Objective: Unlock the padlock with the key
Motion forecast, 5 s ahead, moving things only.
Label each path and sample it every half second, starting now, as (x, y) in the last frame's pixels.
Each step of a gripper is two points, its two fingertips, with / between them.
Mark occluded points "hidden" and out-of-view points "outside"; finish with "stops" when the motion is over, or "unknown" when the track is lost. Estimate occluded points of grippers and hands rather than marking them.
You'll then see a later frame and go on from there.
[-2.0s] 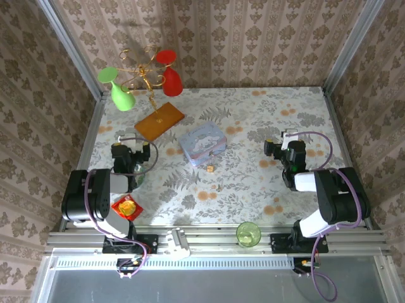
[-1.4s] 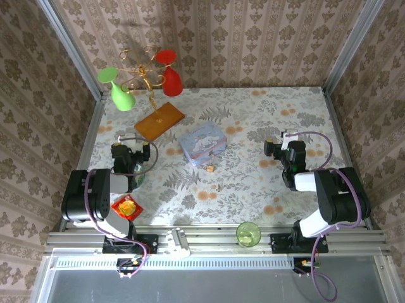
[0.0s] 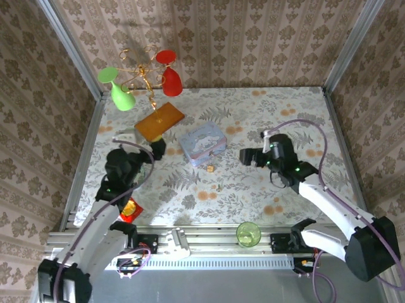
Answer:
small silver key: (219, 187) hidden hidden hidden hidden (218, 184) (217, 185) (216, 186) (217, 183) (216, 182) (217, 180)
robot's left gripper: (139, 136)/(160, 136) (177, 163)/(197, 168) (177, 165)/(196, 169) (178, 166)/(196, 169) (181, 166)/(198, 170) (203, 168)/(210, 175) (215, 175)/(218, 179) (221, 178)/(221, 179) (221, 176)/(221, 177) stops
robot's right gripper: (243, 151)/(264, 150) (214, 182)/(231, 176) (212, 190)/(224, 186) (216, 190)/(222, 188) (219, 191)/(219, 191) (221, 182)/(221, 181) (218, 189)/(218, 189) (218, 187)/(218, 187) (218, 185)/(218, 185) (218, 182)/(218, 182) (217, 184)/(219, 178)

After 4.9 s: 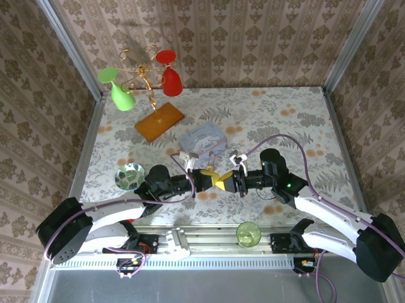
small silver key: (216, 181) (217, 173) (217, 168) (217, 167) (218, 168) (219, 168) (230, 164) (242, 176) (244, 176) stops
robot's left gripper: (219, 176)/(219, 177) (215, 169)/(215, 169) (215, 162)/(215, 162) (215, 161)/(215, 161) (215, 161)/(216, 161) (216, 161)/(218, 164) (198, 158)/(214, 159) (203, 166)/(221, 166) (203, 165)/(220, 165) (207, 163)/(219, 163) (208, 162)/(218, 162)
robot's right gripper: (218, 182)/(218, 182) (219, 183)/(226, 171) (217, 173)/(220, 166) (217, 171)/(218, 167) (216, 169)/(216, 168) (218, 169)/(218, 169) (233, 168)/(234, 167) (243, 176)/(243, 176) (245, 176)/(245, 176) stops

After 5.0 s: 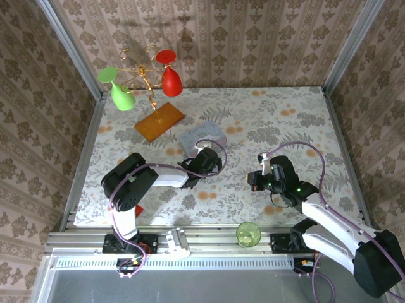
robot's left gripper: (208, 162)/(218, 162) (212, 160)/(217, 160) (213, 161)/(216, 161) (213, 164)/(215, 164) (208, 166)/(212, 166) (192, 167)/(203, 165) (200, 167)/(210, 167) (201, 166)/(208, 165) (203, 167)/(209, 167) stops

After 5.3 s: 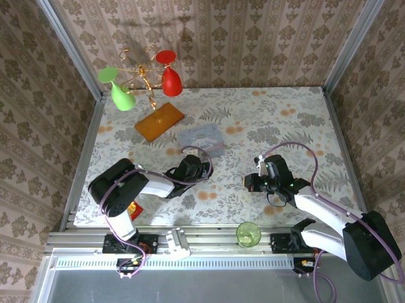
small silver key: (242, 180) (242, 180) (242, 180) (232, 178) (220, 176) (213, 175) (212, 174) (212, 173) stops
robot's right gripper: (244, 180)/(245, 180) (244, 180)/(245, 180) (244, 180)/(245, 180) (236, 182)/(237, 182) (221, 177)/(221, 177) (214, 176)/(214, 176) stops

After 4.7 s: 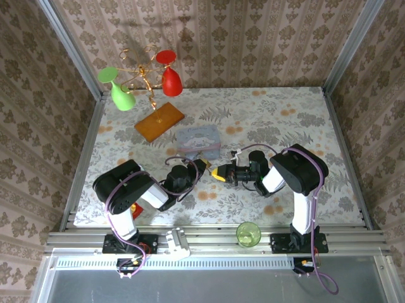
robot's right gripper: (212, 173)/(212, 173) (214, 173)/(215, 173) (214, 171)/(214, 171) (213, 170)/(213, 170) (216, 168)/(216, 168) (215, 168)/(215, 168) (214, 167)/(215, 167) (220, 174)/(227, 175) (218, 181)/(228, 178) (212, 178)/(218, 177) (210, 177)/(214, 175)

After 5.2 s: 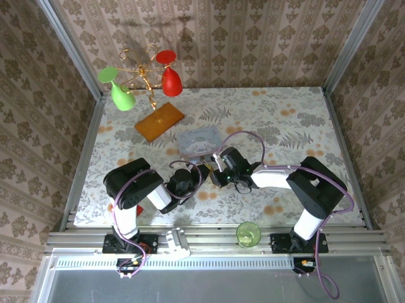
robot's left gripper: (209, 167)/(209, 167) (209, 167)/(210, 166) (210, 168)/(210, 167) (209, 167)/(209, 167) (209, 168)/(210, 167) (209, 168)/(209, 167) (208, 168)/(208, 167) (198, 174)/(200, 171) (197, 172)/(200, 170) (184, 154)/(191, 151) (173, 138)/(185, 137)
robot's right gripper: (212, 177)/(215, 175) (213, 176)/(214, 176) (212, 177)/(220, 173) (214, 178)/(221, 172) (213, 176)/(217, 172) (214, 175)/(214, 174) (211, 175)/(212, 175) (213, 169)/(213, 169) (214, 166)/(221, 167) (208, 167)/(219, 163) (210, 173)/(221, 168)

